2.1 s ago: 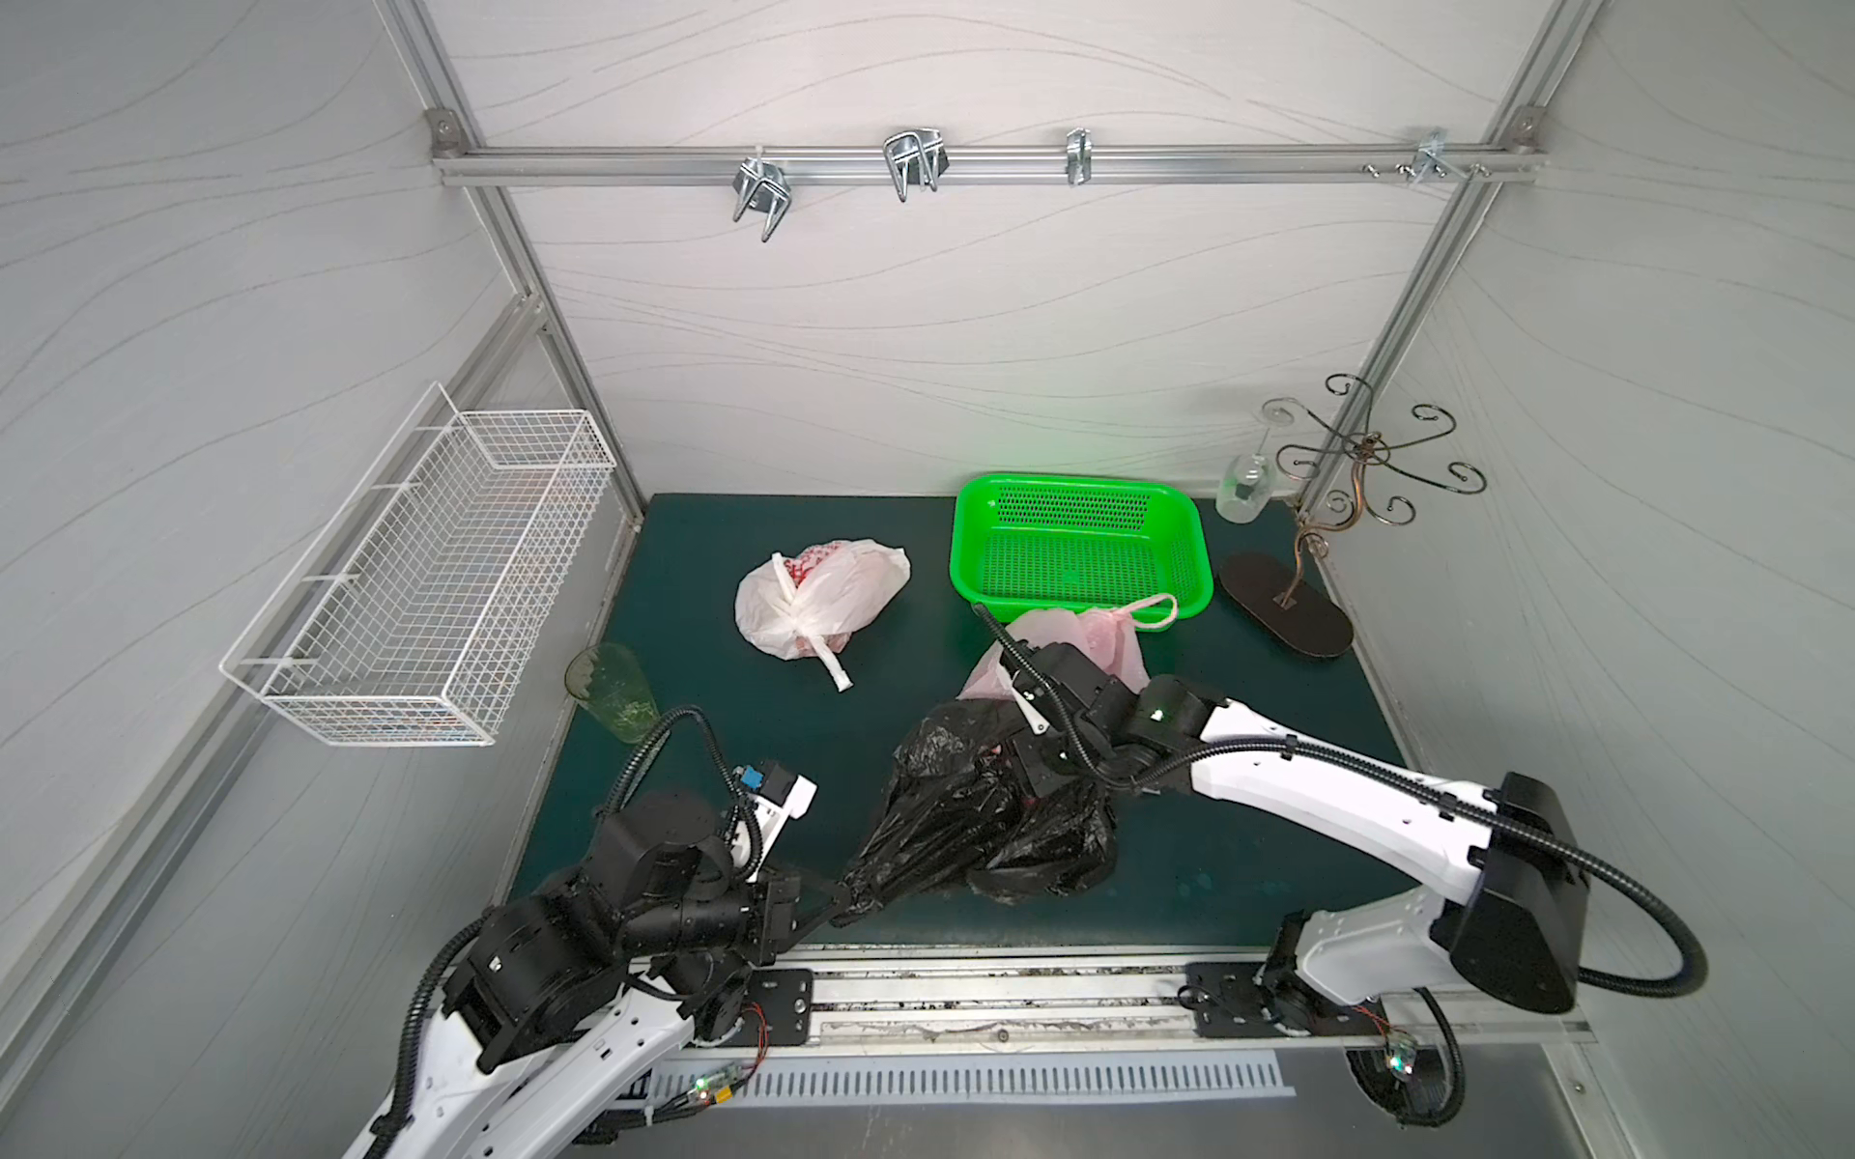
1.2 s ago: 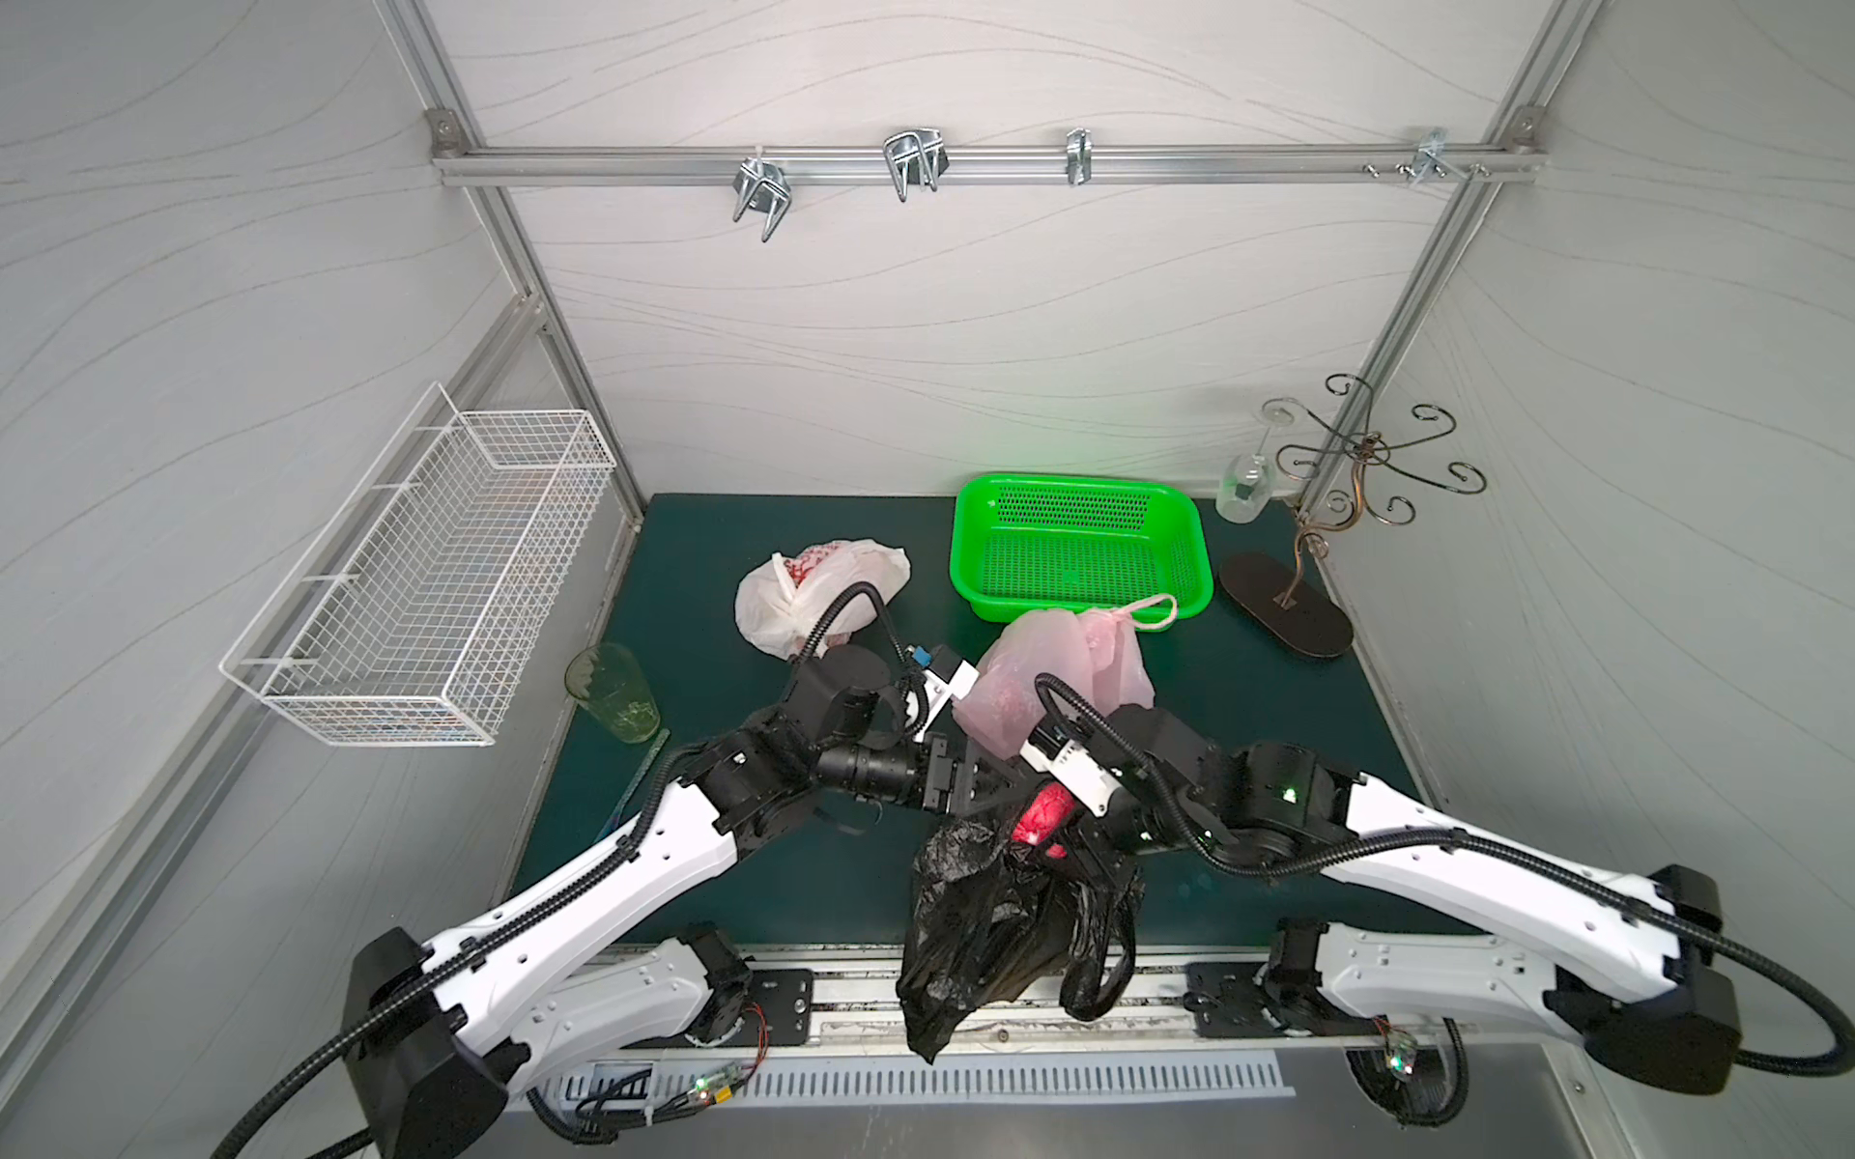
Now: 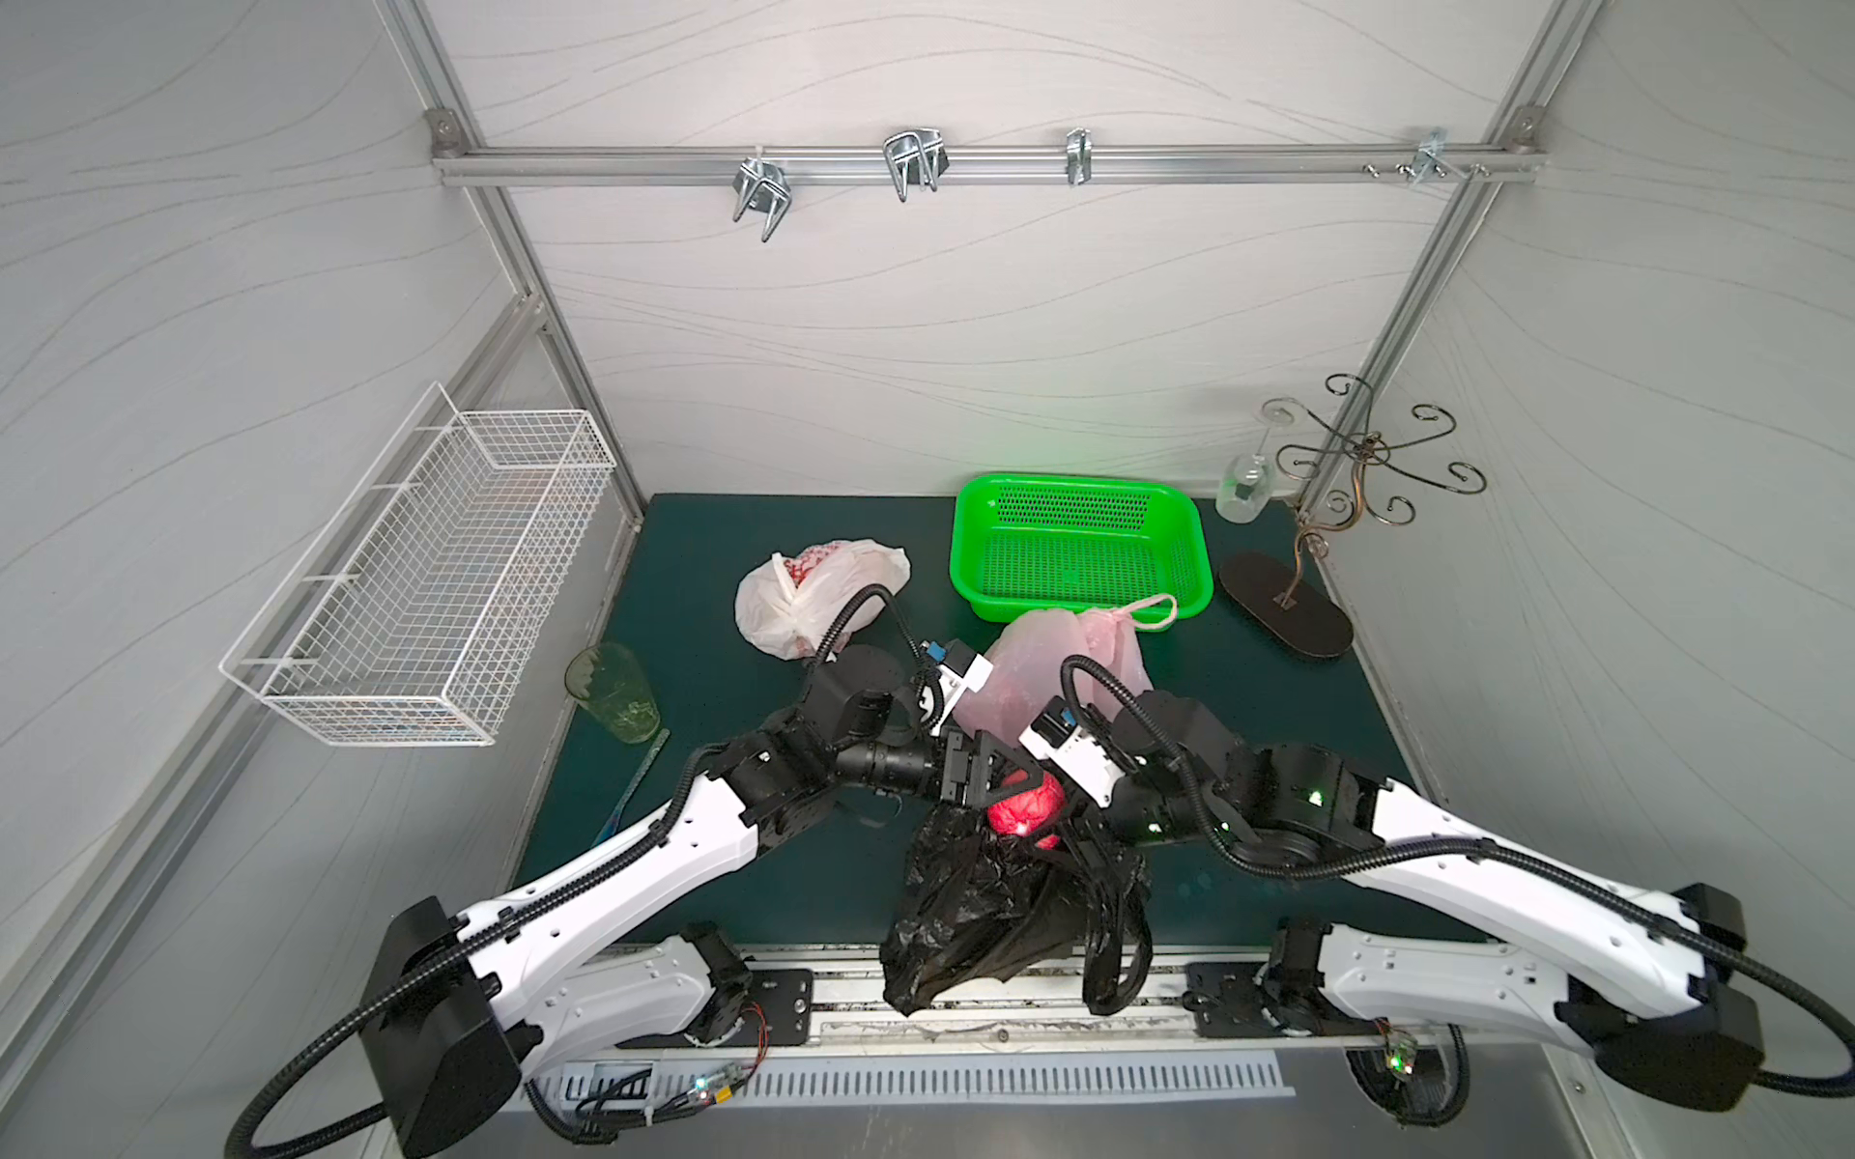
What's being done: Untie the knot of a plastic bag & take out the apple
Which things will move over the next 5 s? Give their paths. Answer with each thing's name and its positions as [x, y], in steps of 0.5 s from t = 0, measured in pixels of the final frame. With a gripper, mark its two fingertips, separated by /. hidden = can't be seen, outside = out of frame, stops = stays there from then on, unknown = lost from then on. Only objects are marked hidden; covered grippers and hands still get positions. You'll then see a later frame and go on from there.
black plastic bag: [1014, 901] [997, 898] [980, 887] [977, 884] [981, 882] [970, 879] [959, 866] [949, 847] stops
red apple: [1026, 808] [1014, 814] [1009, 814] [1020, 811] [1035, 822] [1011, 829] [997, 829] [1013, 803] [1068, 623] [1067, 567] [1050, 551]
robot's left gripper: [1003, 788]/[1032, 795] [1016, 776]/[1041, 780] [1014, 773]/[1037, 776] [967, 778]/[994, 779] [949, 765]/[968, 767] [972, 864]/[985, 868] [923, 874]/[935, 877] [919, 855]/[930, 858] [923, 787]/[962, 801] [897, 778]/[935, 793] [882, 794]/[920, 809]
robot's right gripper: [1043, 840]/[1066, 807] [1017, 844]/[1036, 810] [988, 828]/[1015, 785] [998, 822]/[1018, 794] [1031, 840]/[1054, 814] [975, 822]/[1003, 801] [970, 837]/[997, 818] [984, 832]/[1012, 813] [1055, 593]/[1089, 591] [1038, 548]/[1071, 547] [1035, 528]/[1067, 525]

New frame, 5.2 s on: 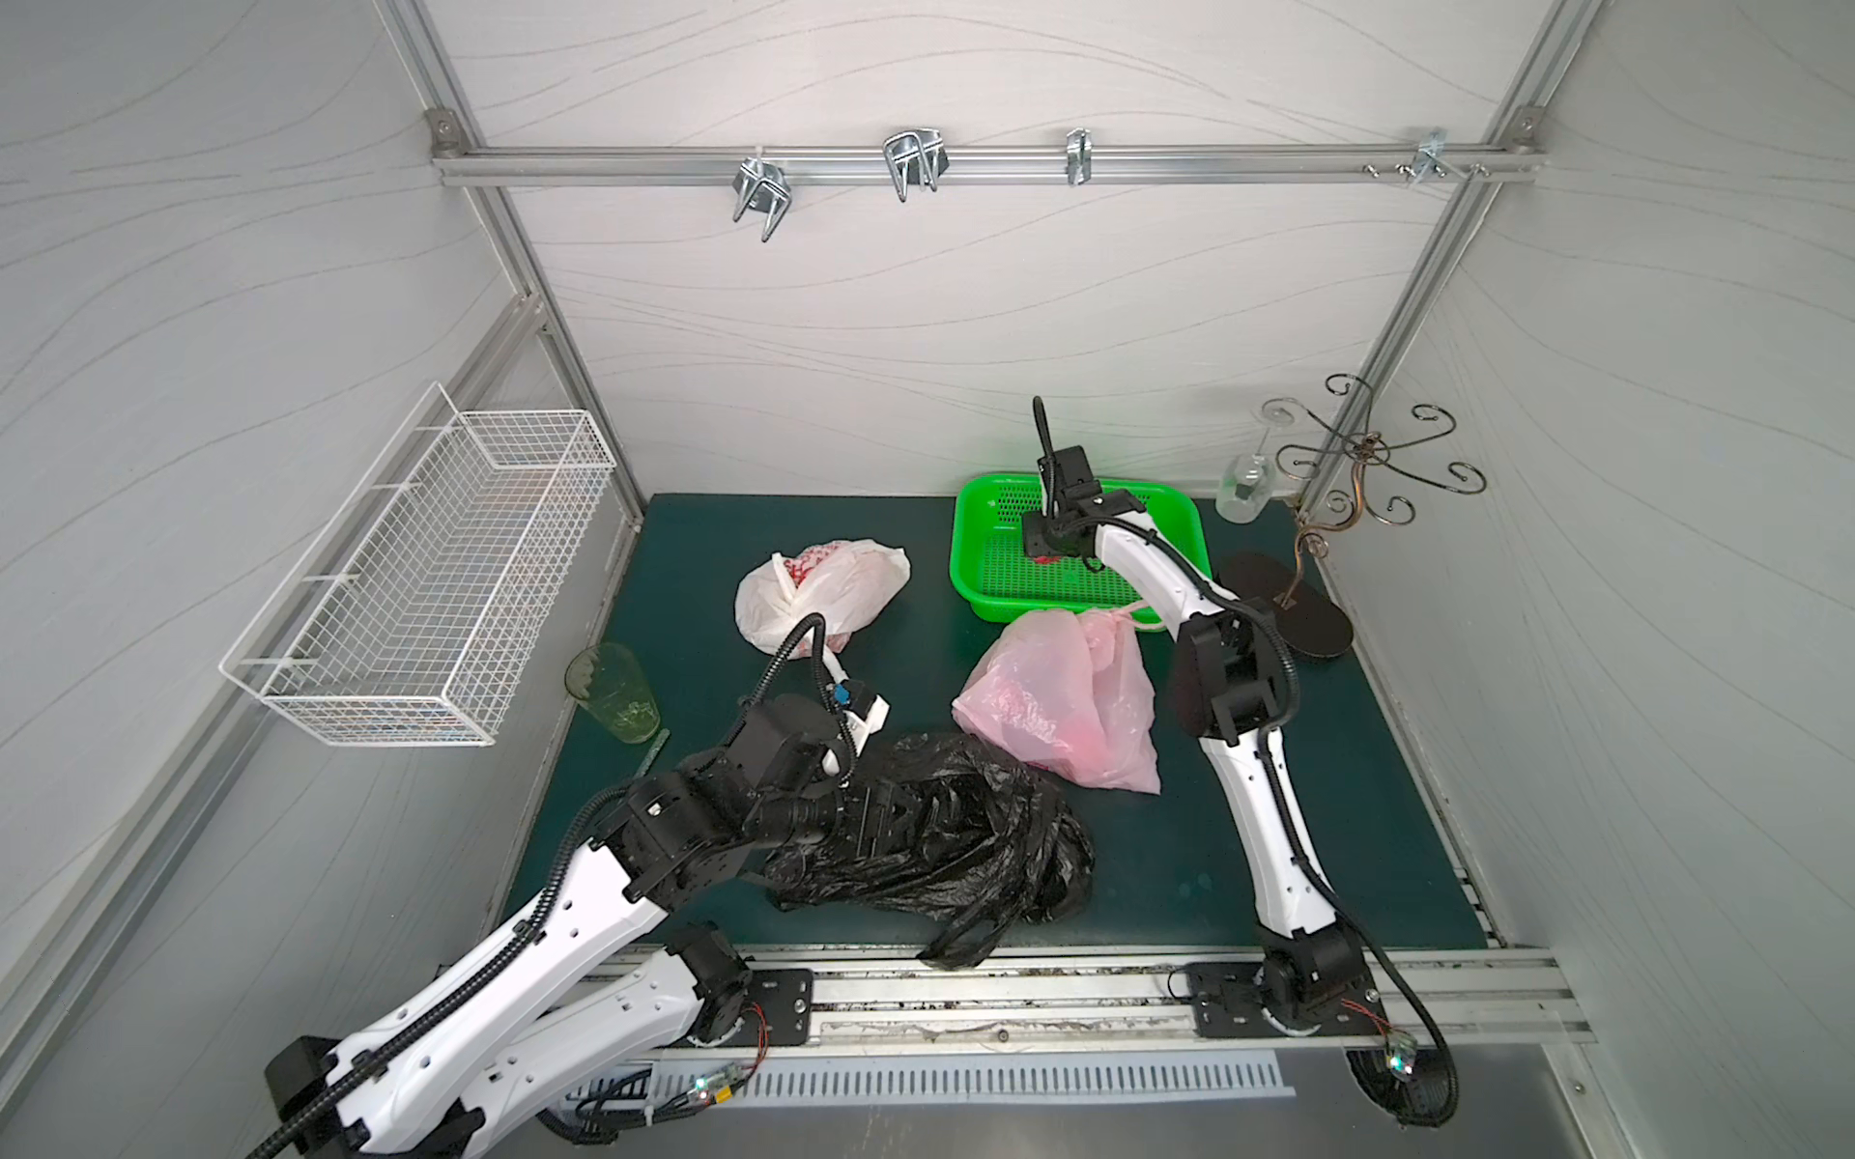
robot's left gripper: [881, 796]/[919, 811] [881, 796]/[918, 811] [882, 800]/[918, 814] [905, 820]/[938, 827] [970, 821]/[995, 825] [924, 842]/[946, 844] [902, 861]/[923, 863] [899, 855]/[919, 855] [909, 812]/[943, 813] [889, 781]/[919, 783] [900, 814]/[929, 813]
robot's right gripper: [1031, 536]/[1063, 534] [1007, 553]/[1056, 548] [1013, 515]/[1071, 506] [1008, 690]/[1020, 683] [1076, 804]/[1077, 804] [1003, 815]/[1003, 815] [938, 847]/[938, 847] [1094, 807]/[1094, 806] [1072, 763]/[1072, 763] [979, 820]/[979, 820] [1018, 886]/[1018, 886]

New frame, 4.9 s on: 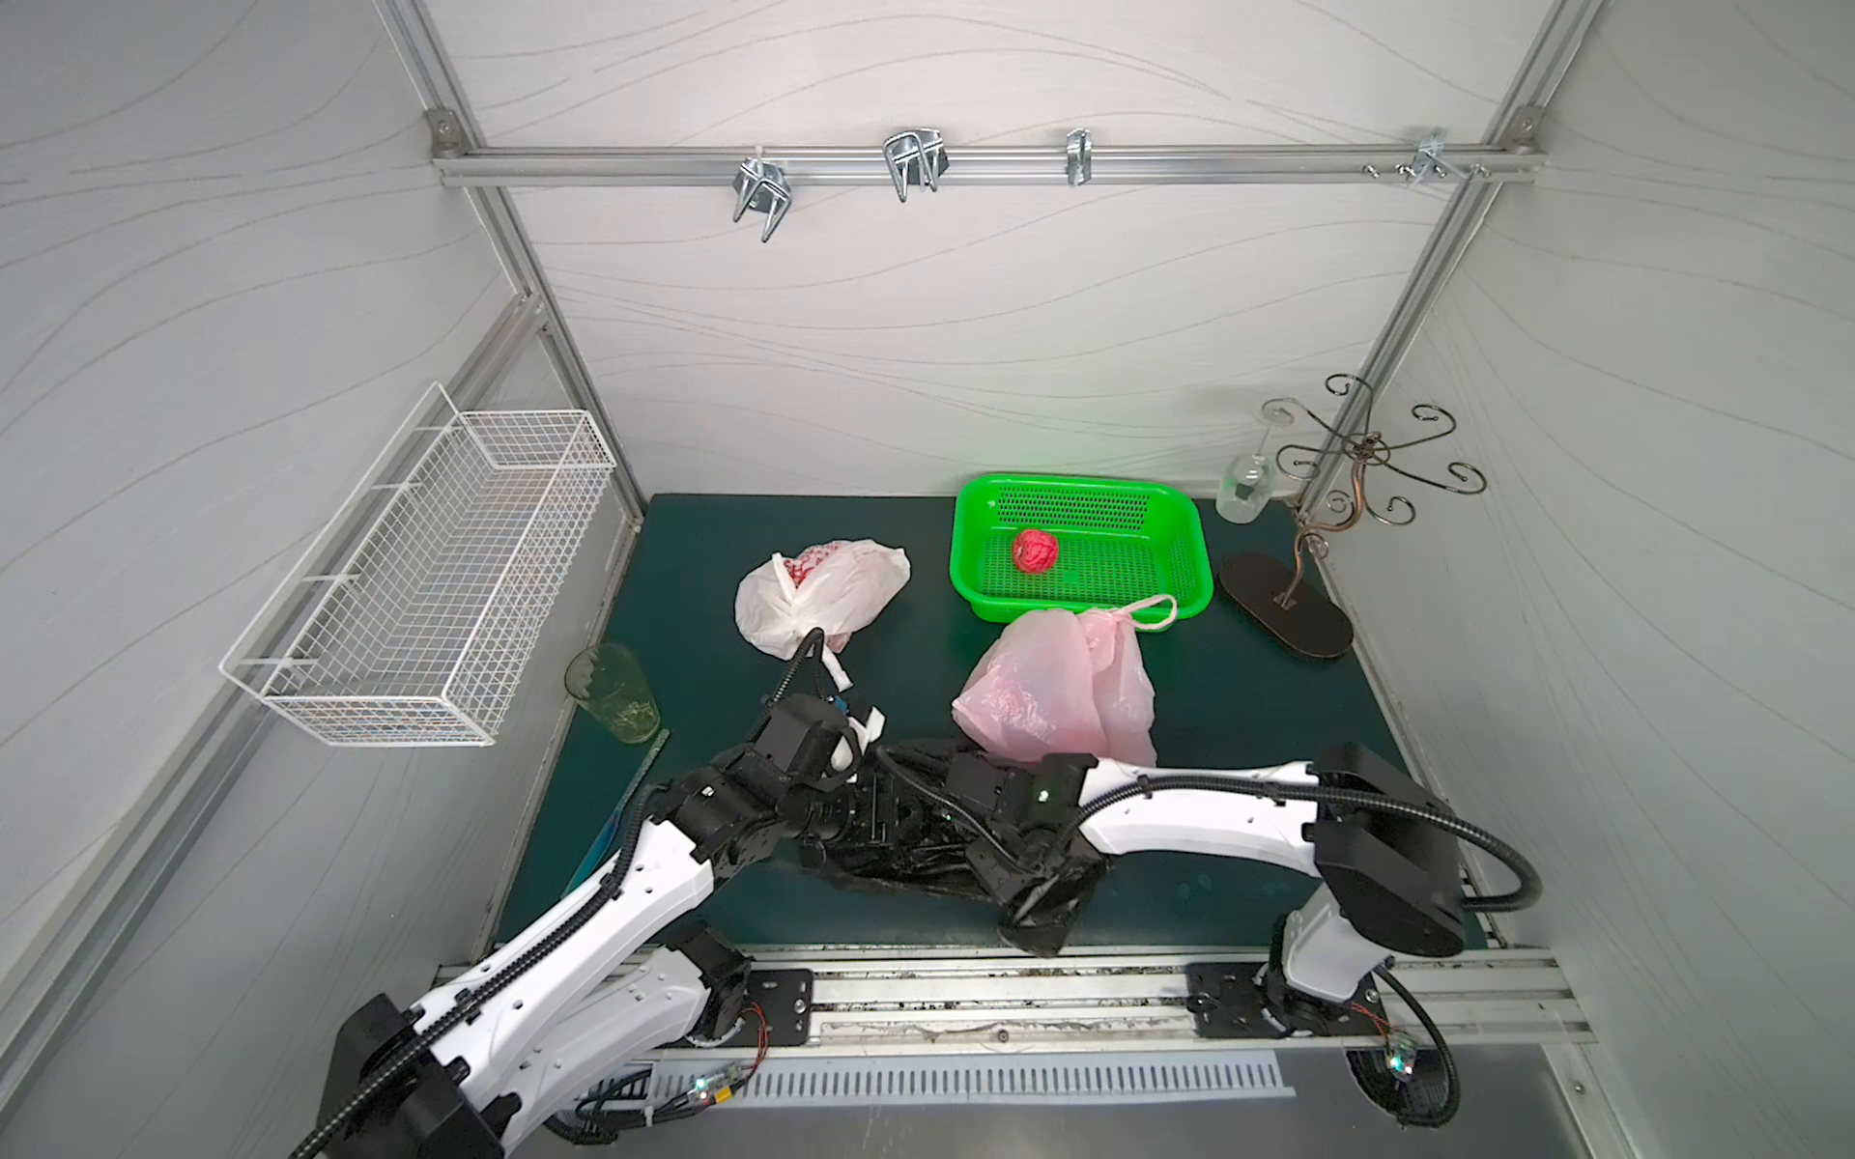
black plastic bag: [956, 832] [956, 877] [967, 874] [976, 861] [994, 838] [1020, 840] [1020, 840] [1032, 814] [1012, 822] [1004, 809] [1021, 773]
robot's left gripper: [893, 813]/[923, 813] [919, 826]/[945, 823] [947, 845]/[968, 846] [920, 901]/[940, 905] [938, 886]/[957, 890] [945, 882]/[963, 886] [941, 878]/[964, 883] [1007, 771]/[1044, 782] [1000, 758]/[1035, 768] [966, 839]/[995, 845] [968, 838]/[996, 844]
robot's right gripper: [1001, 858]/[1001, 858] [996, 862]/[1016, 849] [975, 863]/[994, 850] [988, 852]/[1034, 821] [1020, 823]/[1080, 781] [1082, 800]/[1148, 769] [1055, 809]/[1117, 779] [1113, 776]/[1182, 752] [1131, 821]/[1202, 816] [1101, 771]/[1108, 771] [1069, 688]/[1069, 688]

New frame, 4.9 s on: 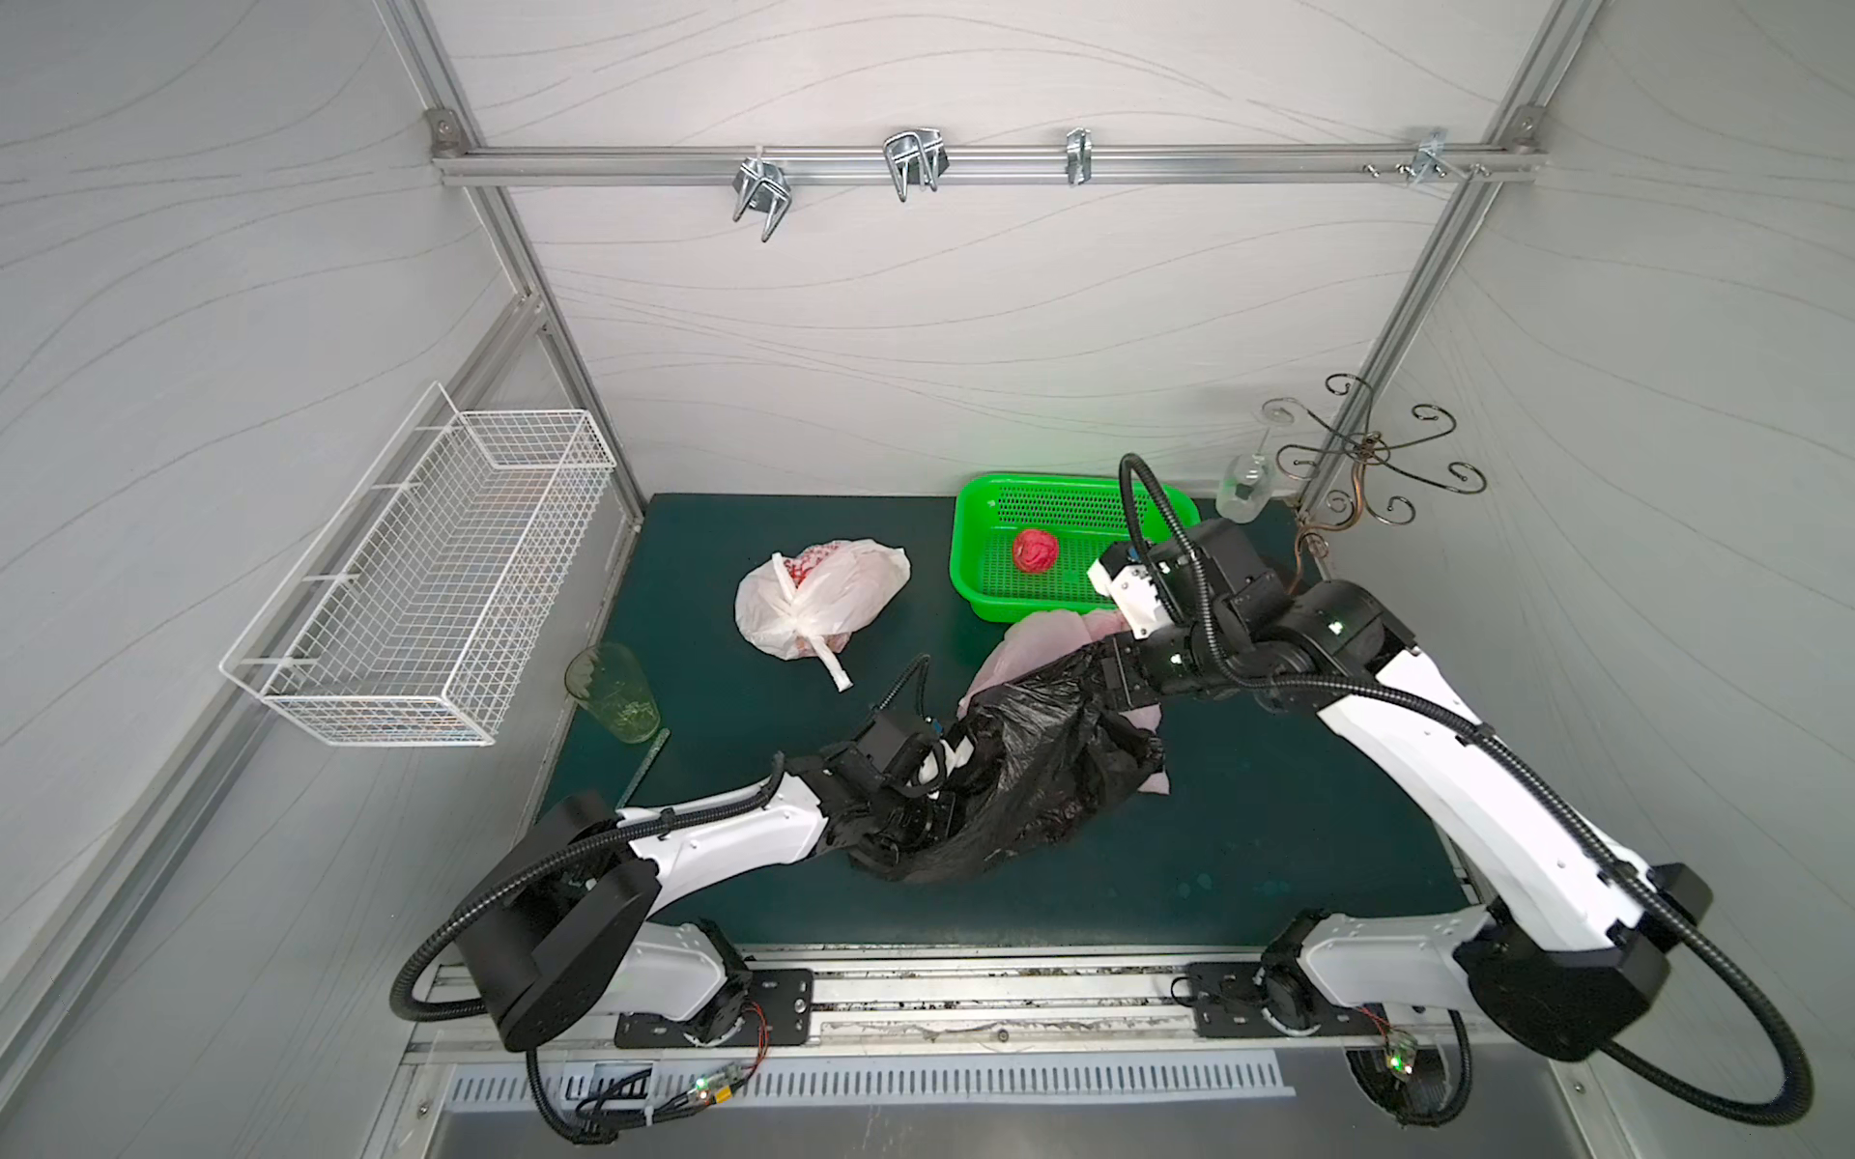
black plastic bag: [1020, 765] [1025, 807] [1030, 849] [1032, 866] stops
robot's left gripper: [967, 841]/[995, 847] [960, 828]/[991, 836] [978, 841]/[1005, 853] [990, 868]/[1019, 882] [1030, 827]/[1066, 848] [1001, 804]/[1042, 835] [1034, 830]/[1069, 857] [1035, 826]/[1076, 856] [1041, 804]/[1085, 836] [1042, 807]/[1076, 834] [1041, 798]/[1074, 826]
robot's right gripper: [1087, 681]/[1087, 681] [1129, 805]/[1129, 804] [1154, 906]/[1154, 906] [1182, 884]/[1182, 884] stops

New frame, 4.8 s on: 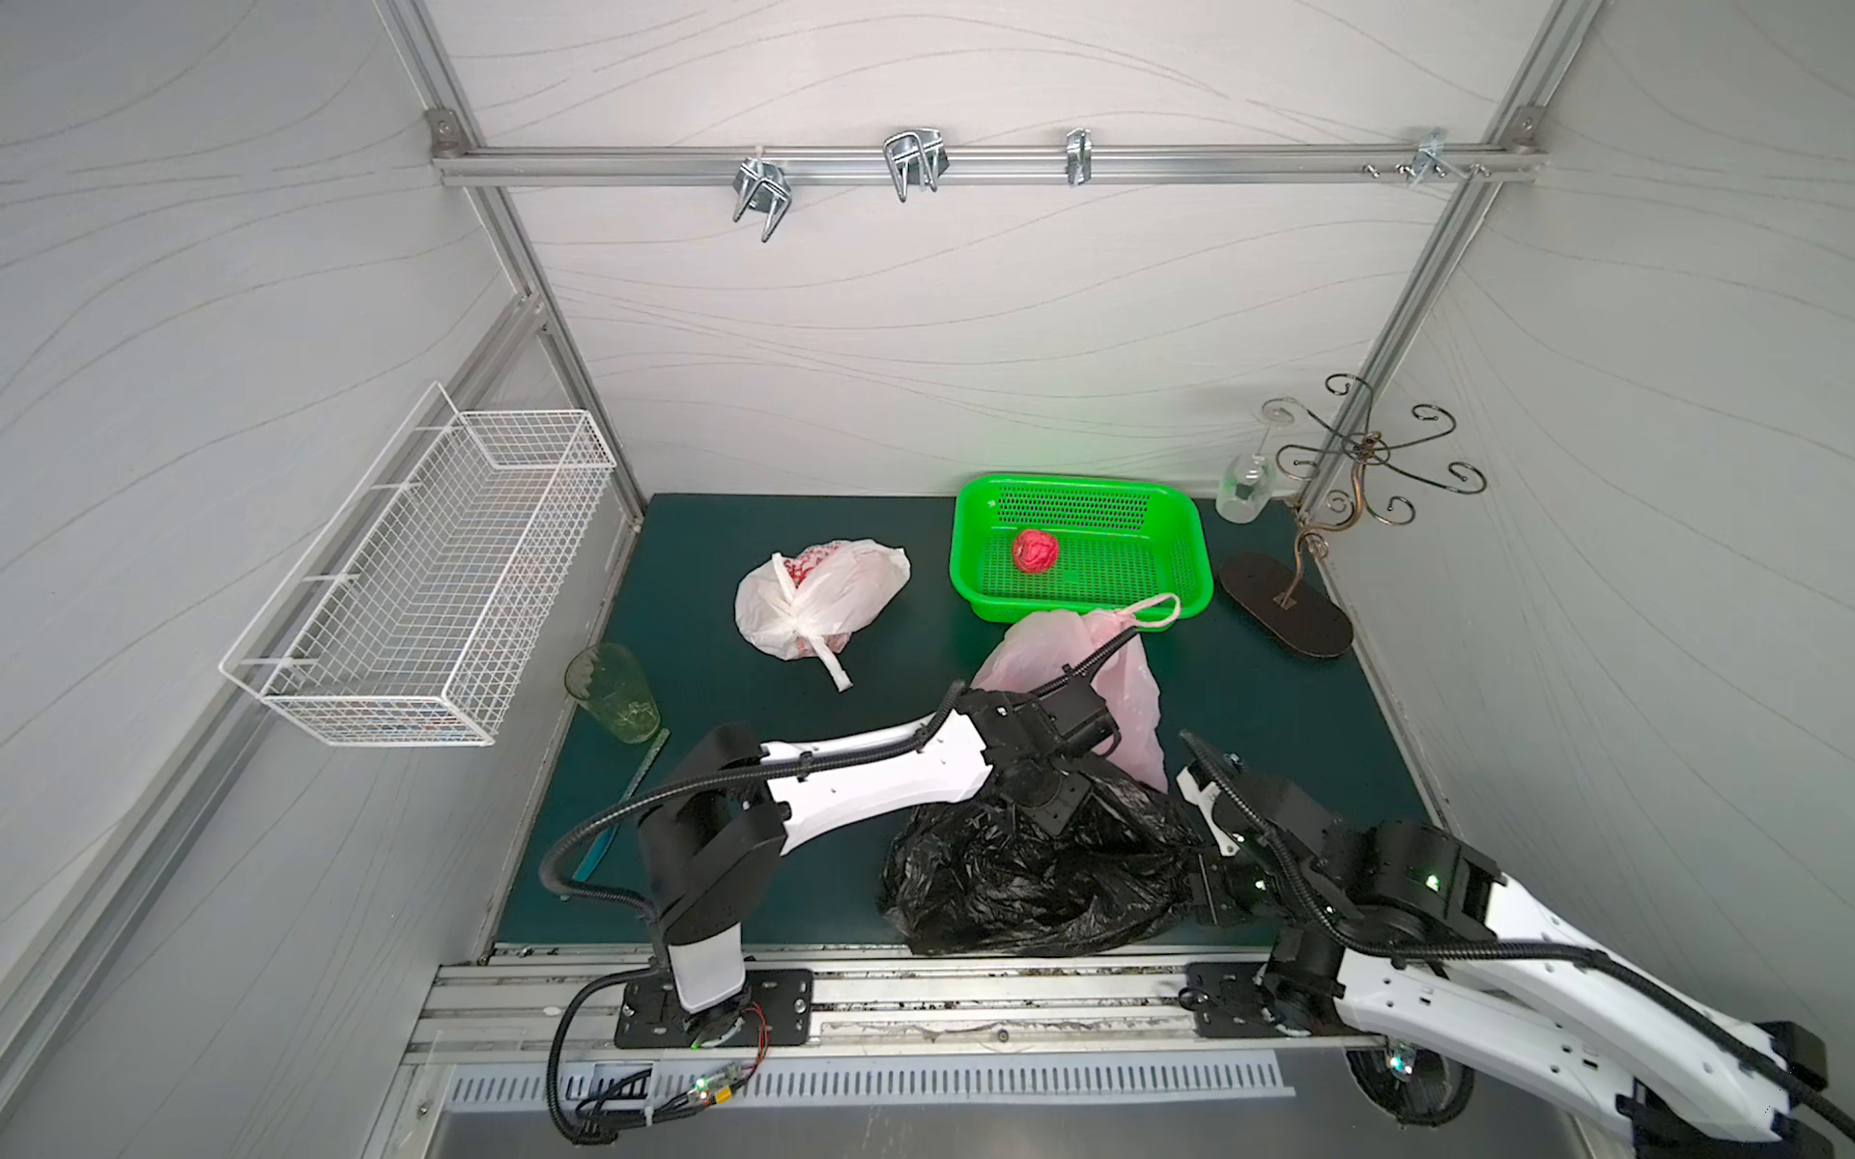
black plastic bag: [1043, 858] [1035, 882] [1045, 855] [1037, 851] [1029, 860] [1029, 861] [1029, 863] [1029, 861] [1105, 796] [1316, 717] [1270, 739]
red apple: hidden [1067, 852] [1065, 701] [1062, 545] [1040, 523] [1012, 540] [999, 549] [988, 534] stops
robot's left gripper: [1039, 787]/[1073, 814] [1040, 859]/[1068, 888] [1023, 705]/[1055, 717] [1047, 558]/[1077, 561] [1021, 551]/[1049, 554] [1000, 538]/[1029, 545] [988, 558]/[1028, 569] [982, 501]/[1033, 512] [906, 614]/[960, 626] [911, 663]/[964, 679] [914, 665]/[966, 682]
robot's right gripper: [1180, 876]/[1181, 876] [1177, 862]/[1177, 862] [1170, 848]/[1170, 848] [1163, 841]/[1163, 841] [1162, 851]/[1162, 851] [1160, 852]/[1160, 852] [1161, 852]/[1162, 852] [1162, 849]/[1162, 849] [1212, 728]/[1213, 728] [1487, 721]/[1487, 721] [1361, 753]/[1361, 754]

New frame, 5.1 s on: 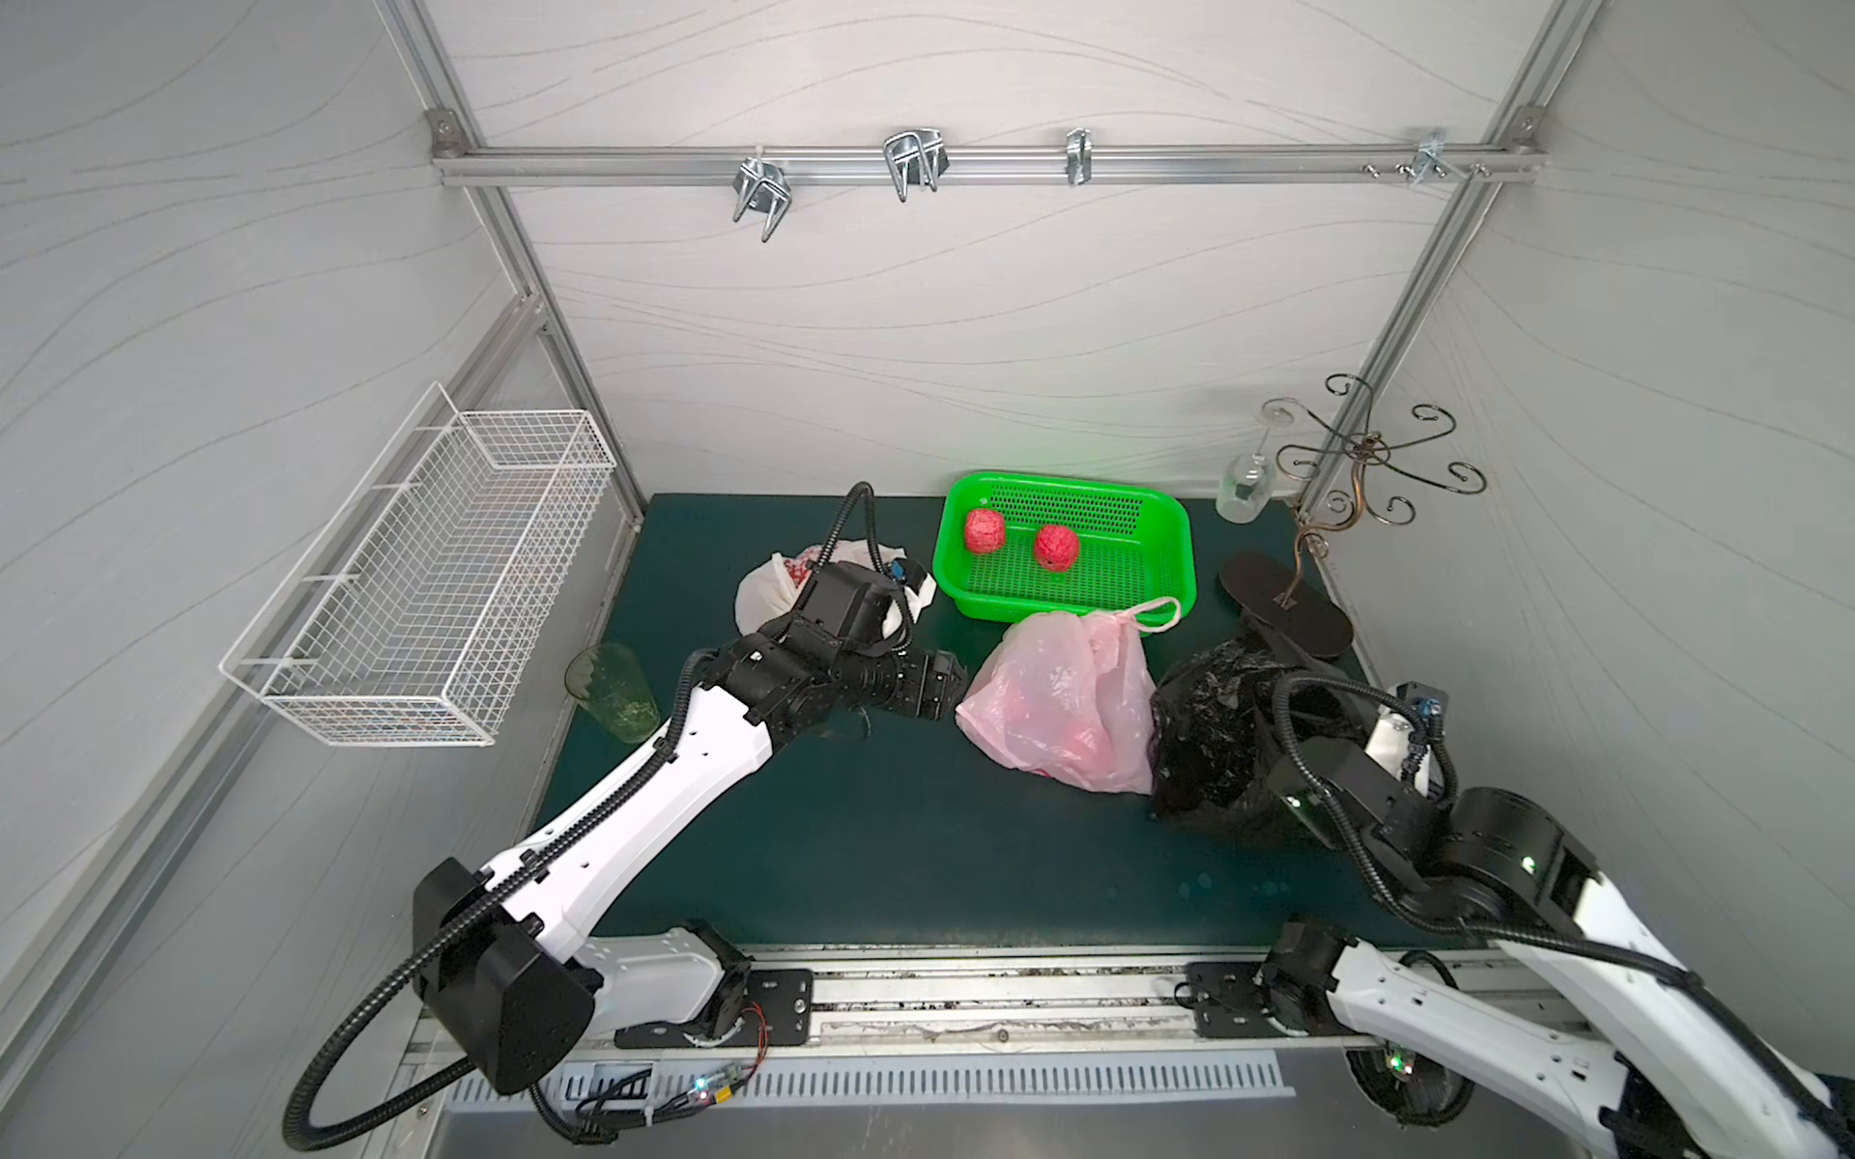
black plastic bag: [1264, 742] [1280, 756] [1296, 773] [1304, 794] stops
pink plastic bag: [1067, 698] [1067, 698] [1067, 698] [1067, 698] [1067, 698] [1058, 719] [1014, 781] [987, 800] [1006, 745] [993, 750] [985, 764]
robot's left gripper: [915, 666]/[967, 683] [919, 682]/[969, 698] [981, 641]/[1029, 657] [1020, 612]/[1066, 640] [1022, 628]/[1061, 646] [1033, 668]/[1033, 668] [968, 754]/[968, 754] [952, 760]/[952, 760] [945, 777]/[945, 777] [936, 769]/[936, 769] [931, 724]/[931, 724]
robot's right gripper: [1354, 762]/[1354, 763] [1286, 774]/[1344, 795] [1309, 712]/[1379, 725] [1322, 698]/[1402, 707] [1289, 712]/[1365, 716] [1255, 729]/[1324, 727] [1088, 761]/[1129, 741] [1021, 745]/[1050, 728] [997, 733]/[1022, 719] [1061, 660]/[1061, 660] [1152, 655]/[1152, 655]

